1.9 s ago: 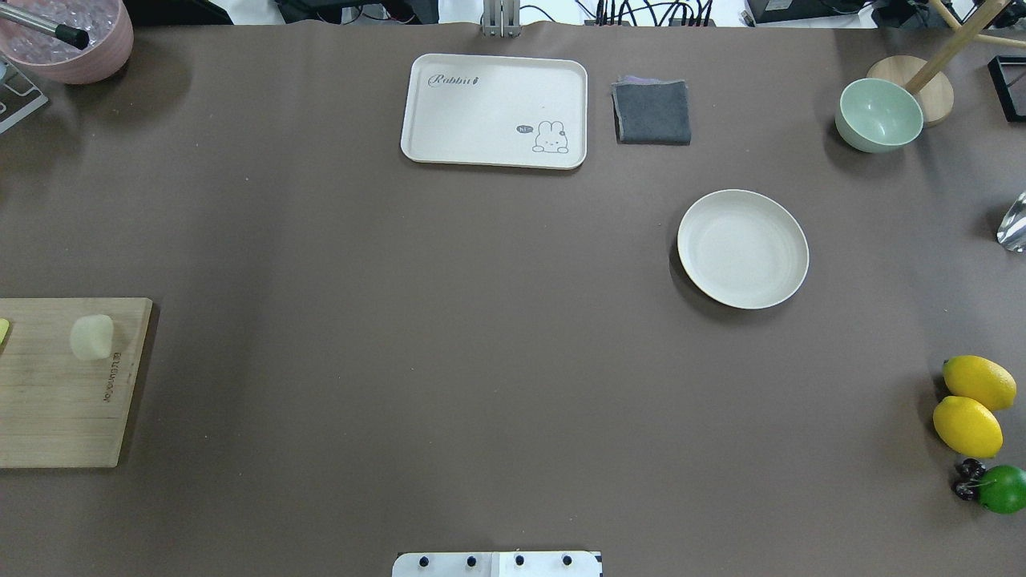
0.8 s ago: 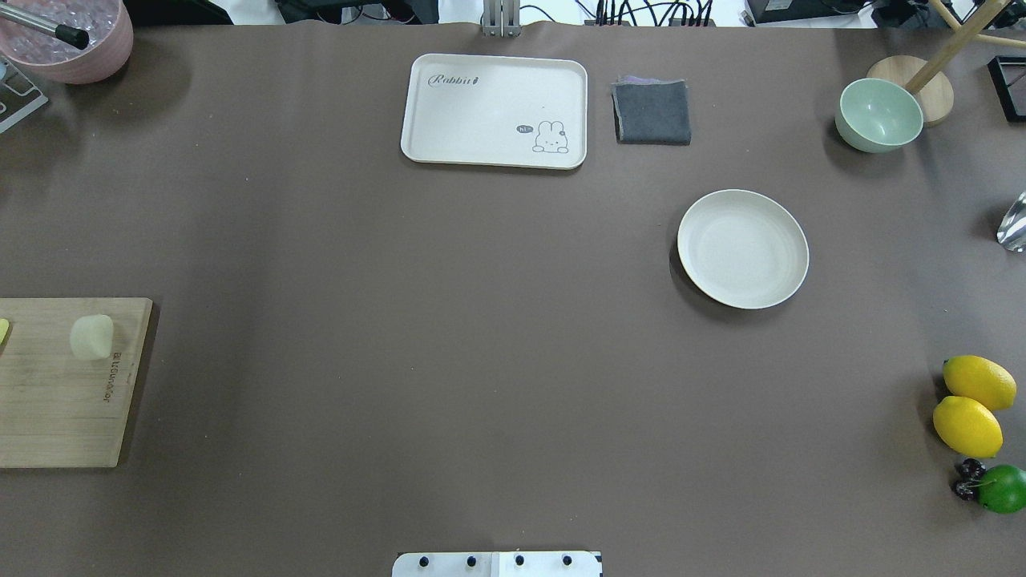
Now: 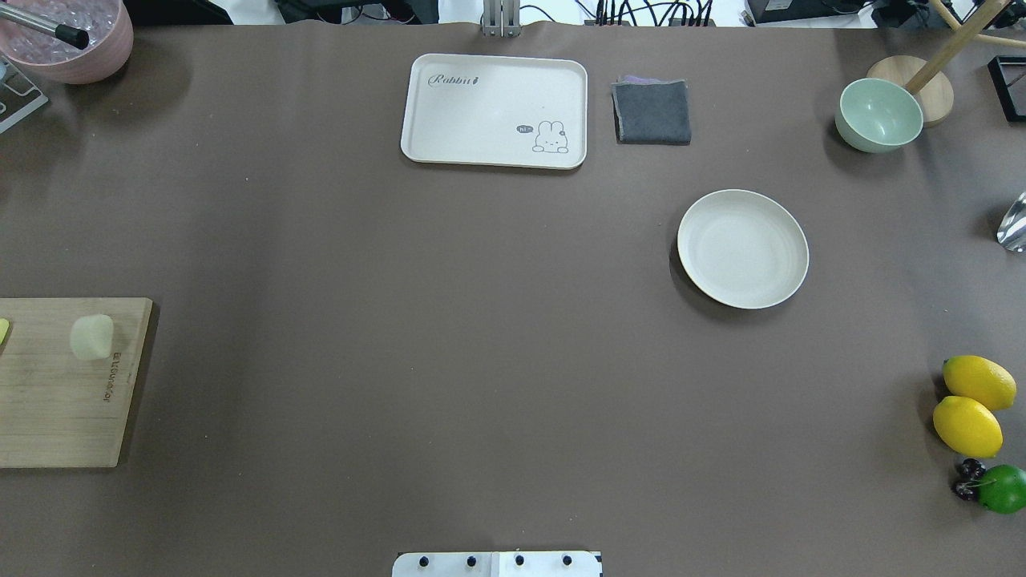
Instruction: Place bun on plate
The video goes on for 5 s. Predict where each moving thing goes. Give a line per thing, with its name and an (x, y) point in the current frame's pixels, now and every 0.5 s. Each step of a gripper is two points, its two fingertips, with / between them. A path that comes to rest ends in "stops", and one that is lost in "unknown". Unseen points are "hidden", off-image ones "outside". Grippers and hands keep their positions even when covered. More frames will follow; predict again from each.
round white plate: (742, 248) (742, 248) (742, 248) (742, 248) (742, 248) (742, 248) (742, 248) (742, 248) (742, 248) (736, 247) (710, 237)
robot's right gripper: outside outside outside outside outside outside (913, 214)/(968, 213) (812, 238)/(864, 240) (771, 262)/(822, 263) (778, 268)/(800, 268) (779, 256)/(782, 256)

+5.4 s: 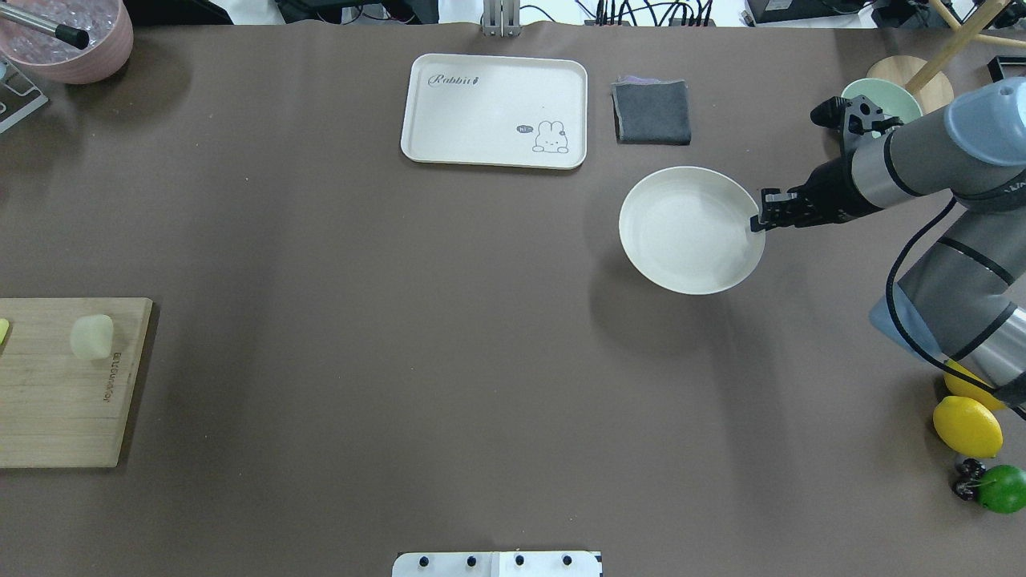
round white plate: (691, 229) (618, 248) (545, 266) (471, 285) stops
pale steamed bun: (93, 337) (93, 337) (93, 337) (93, 337) (93, 337) (93, 337) (93, 337) (93, 337) (93, 337) (94, 335) (104, 315)
robot's left gripper: outside outside outside outside/(48, 211) (27, 293)/(84, 291) (26, 309)/(83, 308) (39, 321)/(98, 322) (47, 328)/(104, 331) (76, 331)/(107, 333) (82, 330)/(106, 332) (86, 317)/(90, 317)
robot's right gripper: (750, 226)/(753, 226) (641, 251)/(643, 251) (549, 280)/(552, 280) (536, 281)/(539, 281) (537, 280)/(542, 281) (517, 284)/(562, 290) (529, 262)/(587, 273) (543, 249)/(601, 261) (556, 242)/(613, 256) (561, 237)/(619, 251) (567, 224)/(625, 239)

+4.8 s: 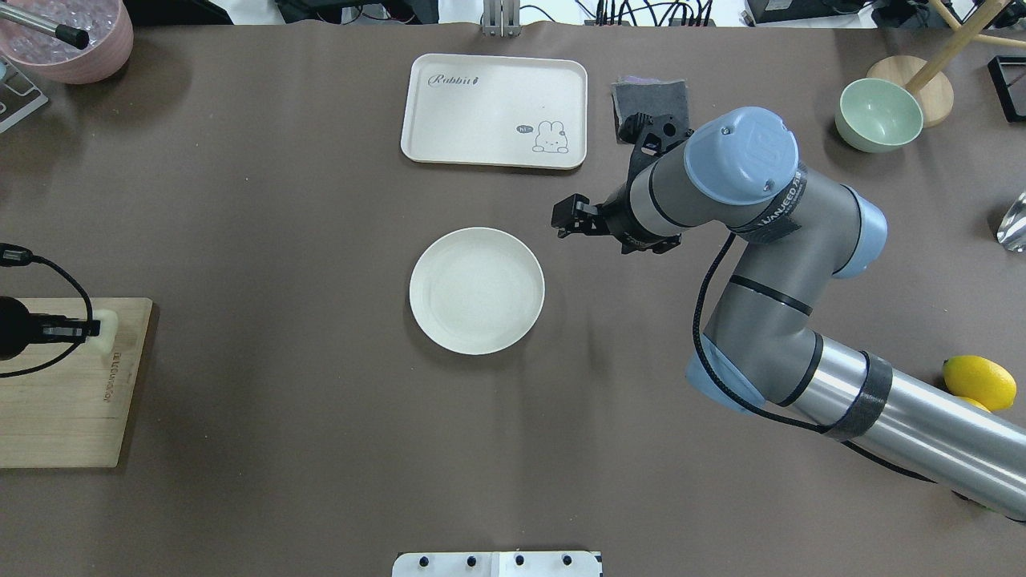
pale steamed bun: (98, 332) (138, 284) (285, 229) (420, 264) (481, 296) (490, 300) (503, 298) stops
robot's left gripper: (89, 325)/(94, 326) (123, 271)/(128, 272) (290, 220)/(294, 220) (435, 266)/(439, 265) (474, 284)/(477, 284) (469, 289)/(486, 287) (444, 283)/(504, 278) (399, 233)/(461, 230) (297, 158)/(360, 163) (124, 118)/(193, 126) outside
robot's right gripper: (564, 230)/(622, 245) (591, 204)/(649, 222) (696, 189)/(758, 203) (838, 216)/(902, 218) (879, 225)/(942, 225) (874, 221)/(938, 220) (873, 220)/(936, 219) (884, 222)/(947, 222) (968, 243)/outside outside outside

